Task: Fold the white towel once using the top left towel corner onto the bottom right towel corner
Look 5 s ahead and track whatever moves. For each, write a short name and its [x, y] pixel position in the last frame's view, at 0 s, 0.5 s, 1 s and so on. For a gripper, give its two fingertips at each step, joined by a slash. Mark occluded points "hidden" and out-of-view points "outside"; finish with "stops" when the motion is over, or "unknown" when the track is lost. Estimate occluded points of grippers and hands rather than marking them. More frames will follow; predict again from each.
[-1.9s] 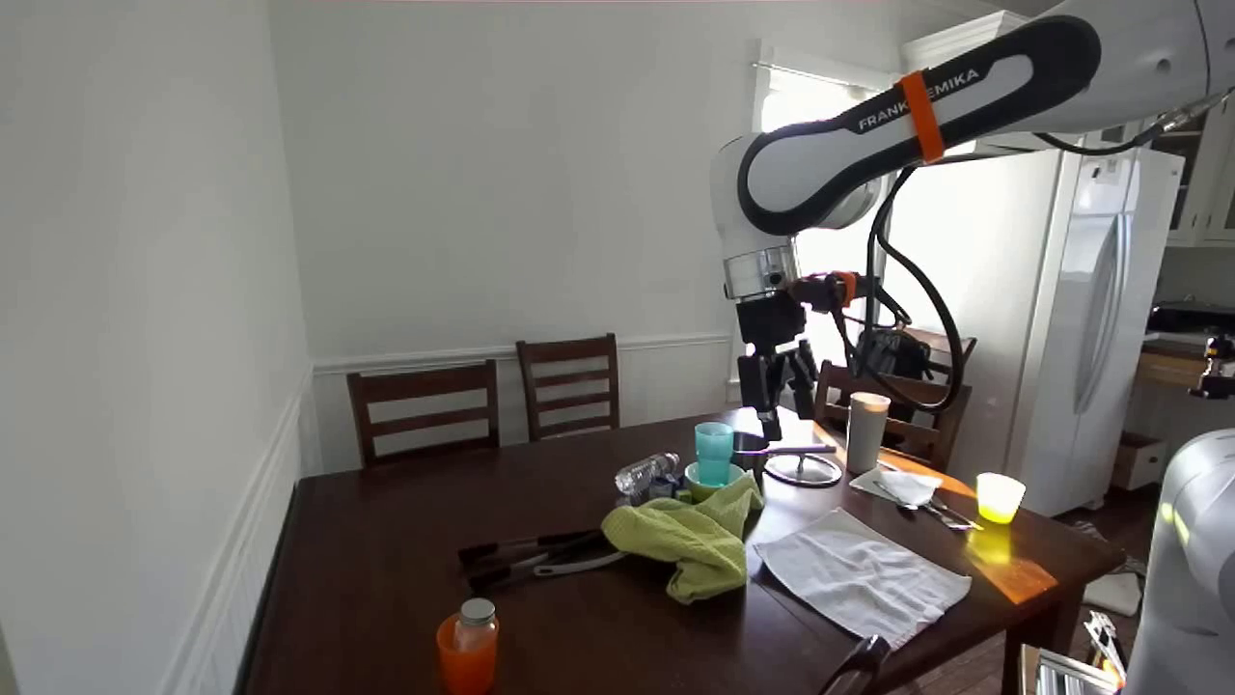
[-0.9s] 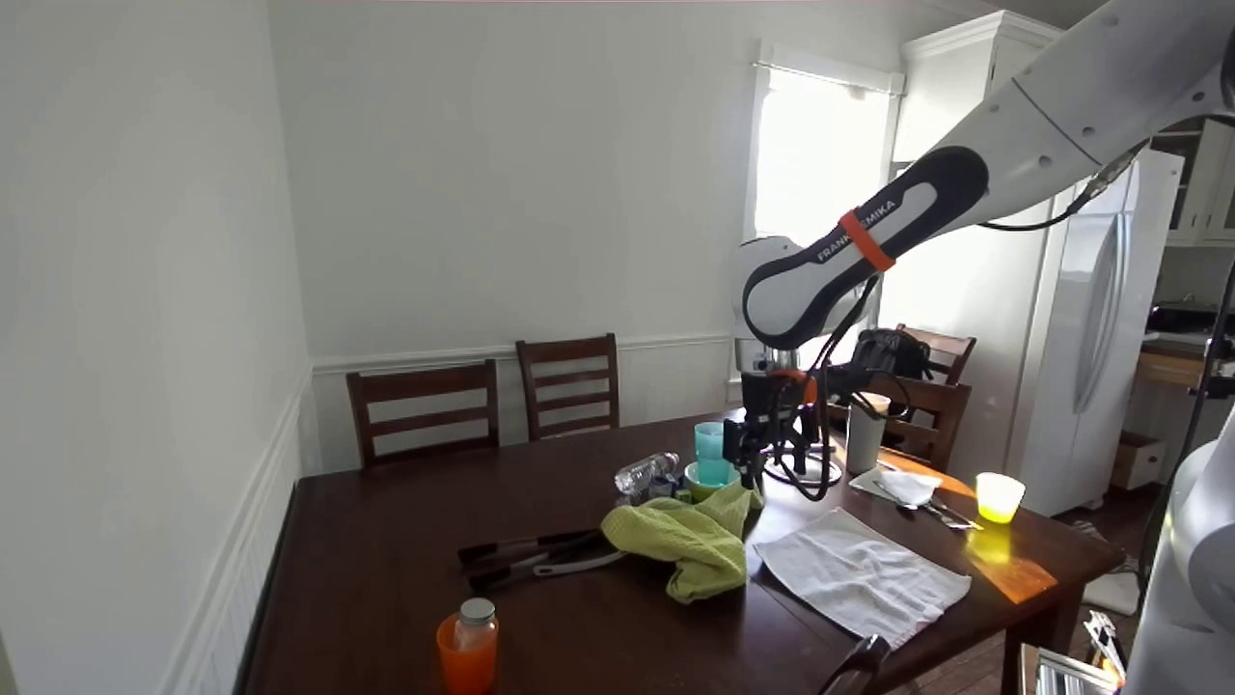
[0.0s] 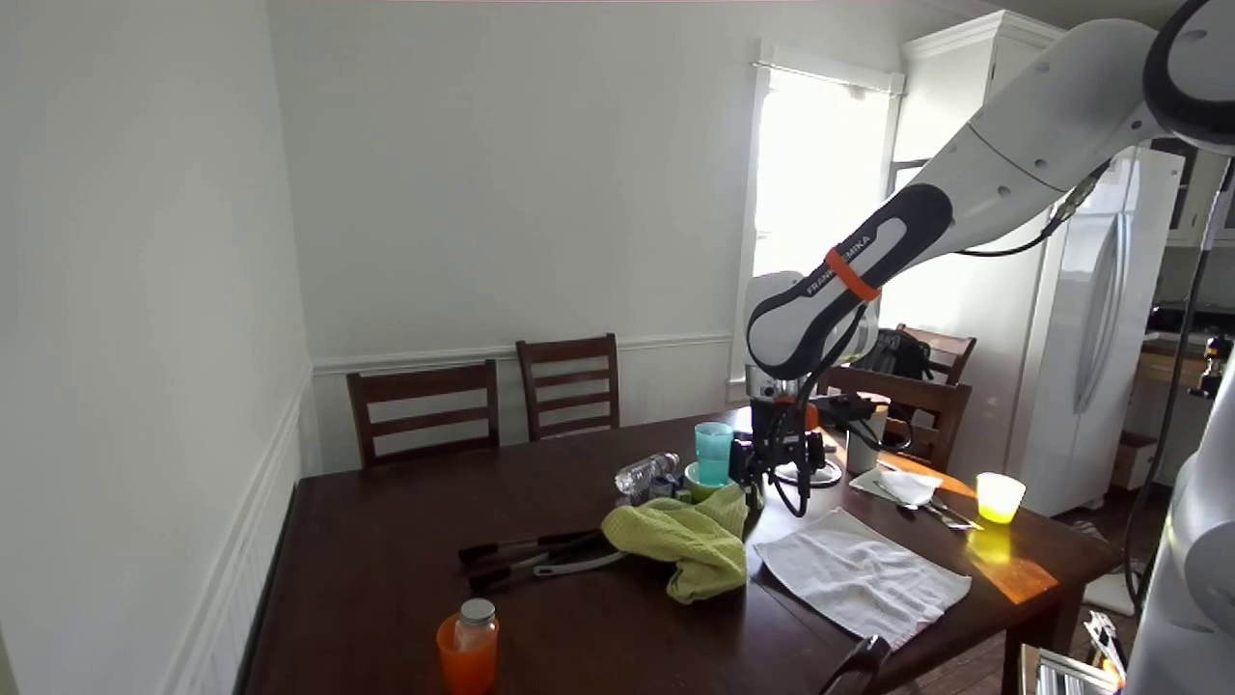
gripper: [802, 495]/[753, 505] [798, 507]/[753, 515] [802, 526]/[757, 533] [810, 538]/[765, 548] [809, 542]/[766, 552] [796, 540]/[753, 551] [788, 542]/[746, 553] [781, 550]/[757, 556] [779, 545]/[777, 546] [805, 540]/[803, 541] [841, 542]/[839, 543]

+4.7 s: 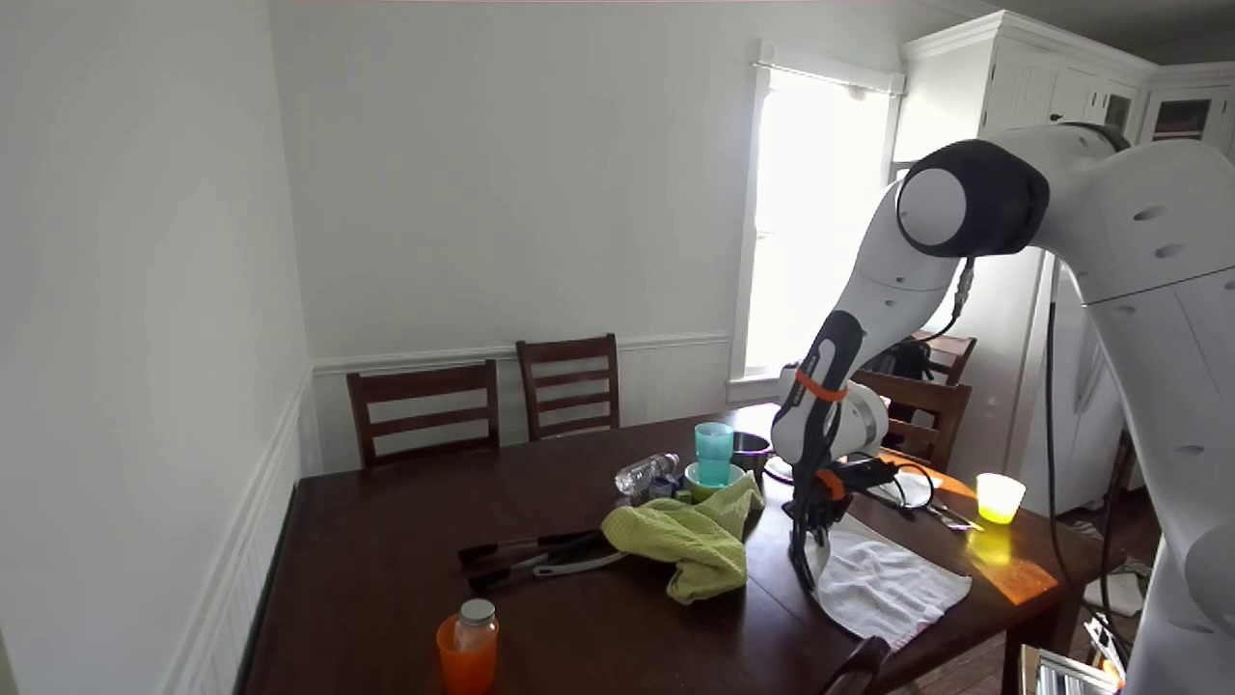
white towel: [876, 577] [881, 578] [886, 579] [892, 581] [897, 581] stops
gripper: [821, 541]/[819, 541] [858, 548]/[855, 549] [879, 552]/[877, 553] [904, 563]/[901, 564] [925, 561]/[922, 562] [934, 562]/[932, 563] [951, 564]/[940, 569] [967, 548]/[933, 563] [970, 521]/[925, 535] [951, 474]/[904, 483] [903, 438]/[853, 441]

